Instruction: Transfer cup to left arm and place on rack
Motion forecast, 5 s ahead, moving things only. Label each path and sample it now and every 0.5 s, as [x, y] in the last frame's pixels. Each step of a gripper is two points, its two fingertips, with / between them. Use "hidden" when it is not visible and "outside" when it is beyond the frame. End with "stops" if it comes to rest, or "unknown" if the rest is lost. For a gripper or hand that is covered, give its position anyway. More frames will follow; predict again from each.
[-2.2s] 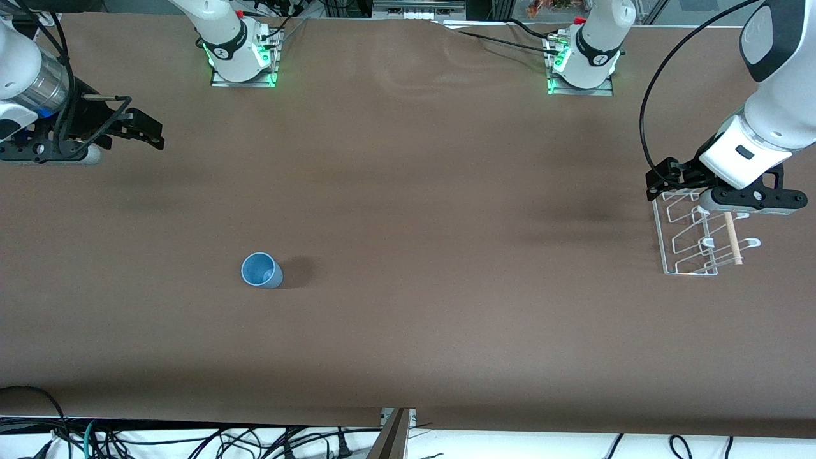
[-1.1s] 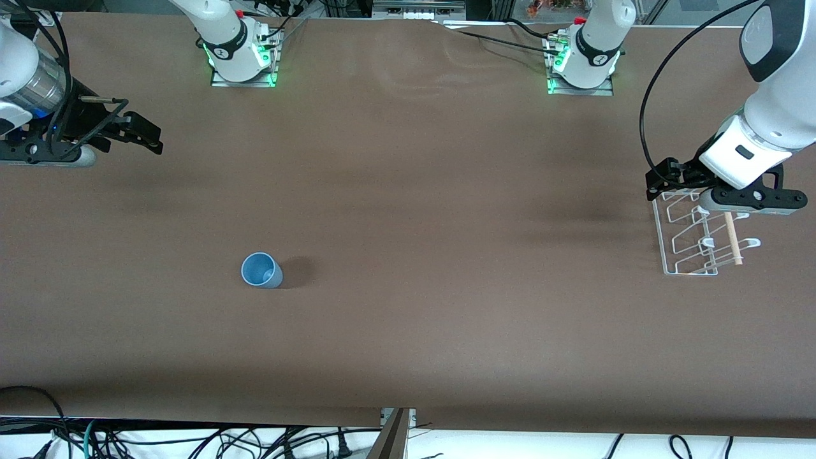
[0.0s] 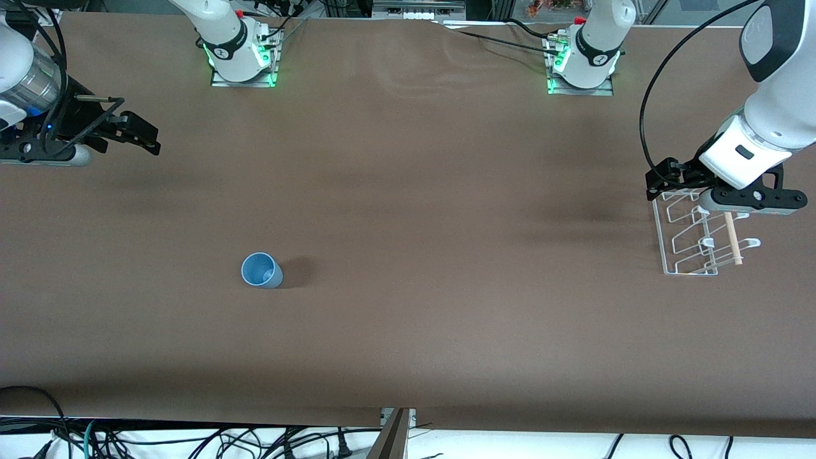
blue cup: [261, 270] [261, 270] [261, 270] [261, 270] [261, 270] [261, 270] [273, 269] [305, 267] [338, 265] [401, 245] [468, 222]
robot's left gripper: [649, 196]/[697, 199] [649, 196]/[697, 199] [649, 196]/[697, 199] [648, 196]/[696, 199] [647, 195]/[696, 199] [647, 195]/[696, 199] [647, 195]/[695, 199] [645, 192]/[693, 196] [595, 187]/[639, 195] [547, 179]/[584, 202] [506, 189]/[530, 225]
robot's right gripper: [107, 148]/[155, 151] [118, 159]/[165, 161] [168, 221]/[210, 221] [202, 265]/[240, 263] [216, 270]/[252, 268] [227, 270]/[261, 268] [245, 272]/[259, 272] [258, 272]/[260, 272] [316, 263]/[317, 263] [392, 240]/[393, 241] [464, 212]/[466, 213]

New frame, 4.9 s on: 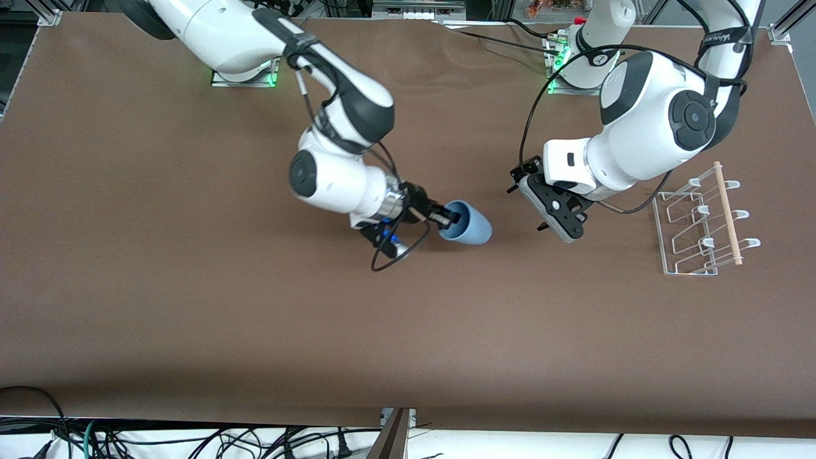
blue cup: [465, 223] [487, 213] [487, 211] [499, 209] [513, 207] [538, 207] [612, 200] [692, 190] [719, 191] [729, 180] [728, 170]
robot's left gripper: [510, 190]/[537, 224] [501, 194]/[510, 236] [489, 197]/[489, 238] [486, 201]/[486, 234] [493, 201]/[493, 235] [548, 194]/[546, 226] [621, 186]/[626, 218] [688, 172]/[697, 204] [724, 175]/[732, 206] [741, 161]/[747, 191] [734, 158]/[740, 186]
robot's right gripper: [456, 217]/[457, 218] [478, 207]/[479, 208] [482, 206]/[483, 207] [480, 206]/[485, 209] [457, 206]/[480, 224] [338, 242]/[354, 272] [206, 242]/[219, 274] [174, 227]/[199, 251] [119, 182]/[157, 192] [85, 169]/[128, 169] [79, 166]/[125, 165]

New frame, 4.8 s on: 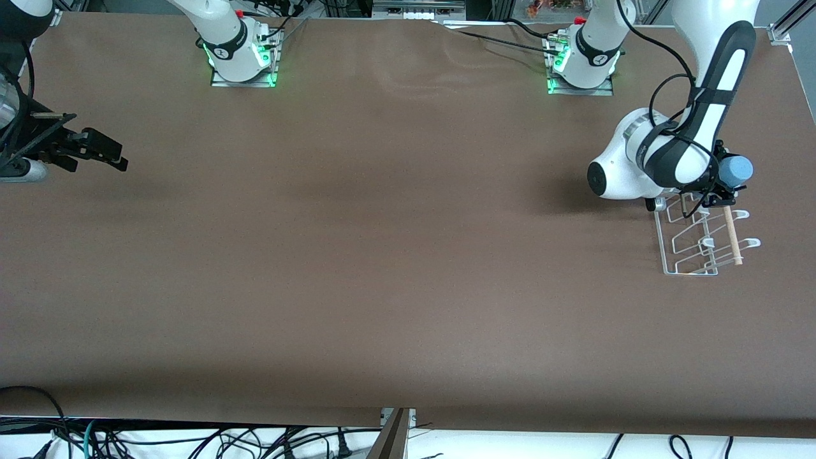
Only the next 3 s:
blue cup: [732, 171] [723, 170] [697, 188] [684, 196] hidden [682, 198] [682, 198]
robot's left gripper: [738, 159]/[744, 187] [729, 158]/[736, 185] [718, 157]/[724, 191] [720, 154]/[734, 190] [682, 162]/[711, 193] [620, 172]/[663, 191] [630, 185]/[681, 196]

